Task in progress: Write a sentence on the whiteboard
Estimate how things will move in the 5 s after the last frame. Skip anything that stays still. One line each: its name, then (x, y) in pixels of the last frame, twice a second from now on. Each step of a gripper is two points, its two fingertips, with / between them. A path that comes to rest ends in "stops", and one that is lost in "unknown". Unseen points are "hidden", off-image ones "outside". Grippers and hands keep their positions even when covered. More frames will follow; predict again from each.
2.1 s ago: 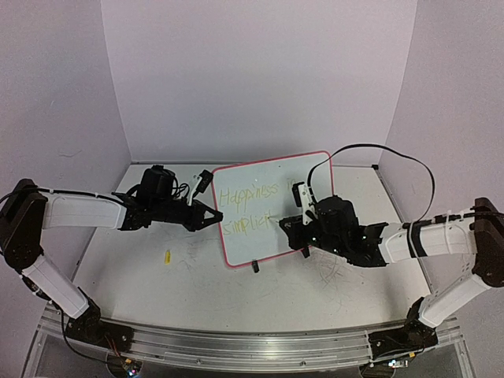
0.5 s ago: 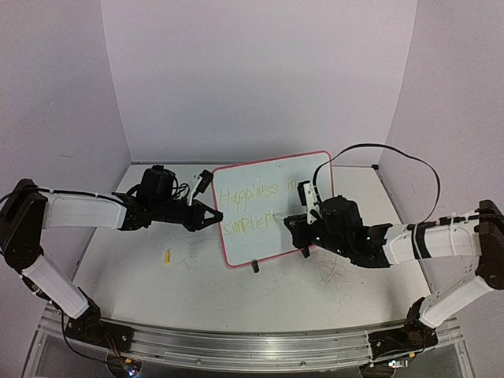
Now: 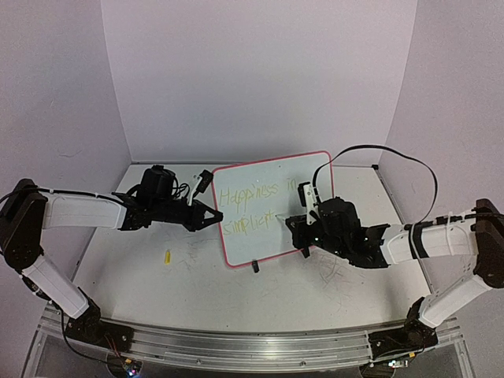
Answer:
white marker pen: (294, 224) (294, 226) (295, 227) (297, 221) (297, 225) (296, 230) (290, 232) (304, 222) (321, 206) (335, 193) (333, 199)
left gripper: (223, 214)/(222, 218) (223, 214)/(222, 218) (223, 214)/(222, 218) (223, 214)/(222, 218) (223, 214)/(222, 218) (223, 214)/(222, 218) (223, 213)/(222, 218) (224, 213)/(223, 218) (222, 214)/(222, 219) (218, 216)/(217, 222) (196, 226)/(192, 232)
right gripper: (287, 218)/(285, 223) (287, 220)/(285, 224) (288, 221)/(287, 226) (290, 215)/(288, 219) (290, 219)/(288, 224) (290, 224)/(288, 229) (283, 226)/(281, 230) (298, 216)/(296, 220) (316, 200)/(314, 205) (332, 187)/(329, 193) (329, 194)/(326, 199)

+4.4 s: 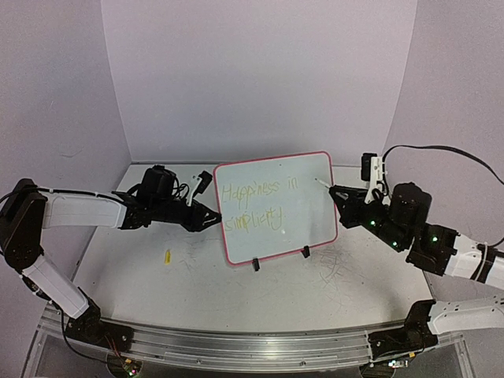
white marker pen: (335, 192) (333, 199) (332, 203) (333, 201) (331, 202) (313, 196) (301, 195) (305, 199) (307, 207) (303, 209) (289, 213)
yellow marker cap: (167, 257) (167, 257) (167, 257) hidden hidden (165, 255) (165, 255) (165, 256) (165, 257) (175, 252) (213, 235)
left gripper: (221, 215)/(220, 220) (199, 225)/(196, 231) (180, 244)/(170, 250) (171, 261)/(152, 262) (170, 263)/(156, 264) (177, 220)/(172, 226) (177, 215)/(173, 224) (166, 247)/(150, 250) (171, 259)/(159, 259) (179, 252)/(173, 254) (216, 234)/(215, 240)
right gripper: (332, 187)/(329, 192) (330, 193)/(326, 198) (327, 197)/(324, 202) (329, 196)/(327, 201) (327, 197)/(325, 202) (308, 192)/(307, 198) (297, 192)/(296, 198) (301, 196)/(300, 201) (303, 204)/(302, 209) (298, 206)/(298, 212) (284, 211)/(284, 216)

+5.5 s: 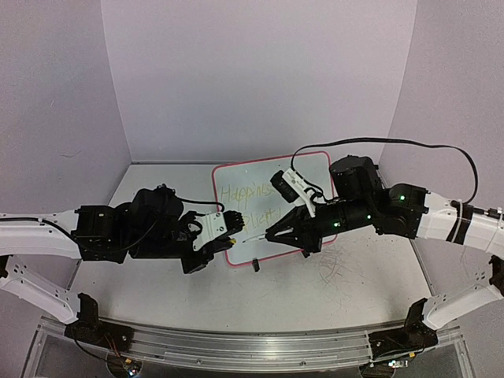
white marker pen: (270, 235) (265, 235) (264, 235) (263, 234) (264, 237) (263, 237) (260, 239) (258, 242) (251, 244) (250, 253) (264, 272)
left gripper: (232, 240)/(232, 246) (234, 243)/(234, 248) (235, 243)/(234, 248) (234, 243)/(234, 248) (233, 245)/(233, 250) (233, 245)/(233, 250) (231, 247)/(231, 252) (231, 247)/(231, 253) (231, 248)/(231, 253) (230, 255)/(229, 260) (225, 238)/(208, 244)
right gripper: (265, 232)/(266, 238) (261, 232)/(261, 238) (260, 232)/(261, 238) (259, 231)/(260, 237) (260, 234)/(261, 240) (259, 234)/(260, 240) (257, 236)/(258, 243) (254, 240)/(254, 246) (244, 243)/(245, 249) (242, 252)/(245, 258) (260, 271)/(262, 276)

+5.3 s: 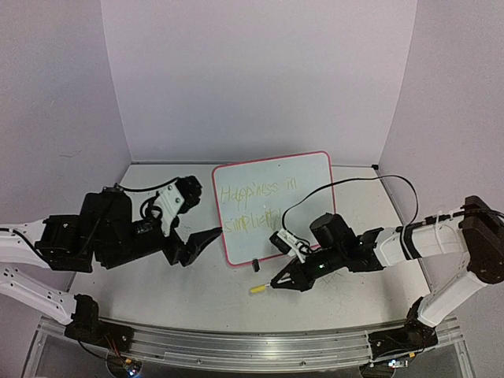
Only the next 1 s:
white marker pen: (273, 283) (270, 290) (270, 297)
left gripper: (222, 228)/(196, 234) (206, 203)/(179, 189) (192, 156)/(160, 151)
right gripper: (270, 282)/(272, 287) (269, 287)/(271, 292) (313, 213)/(334, 207)

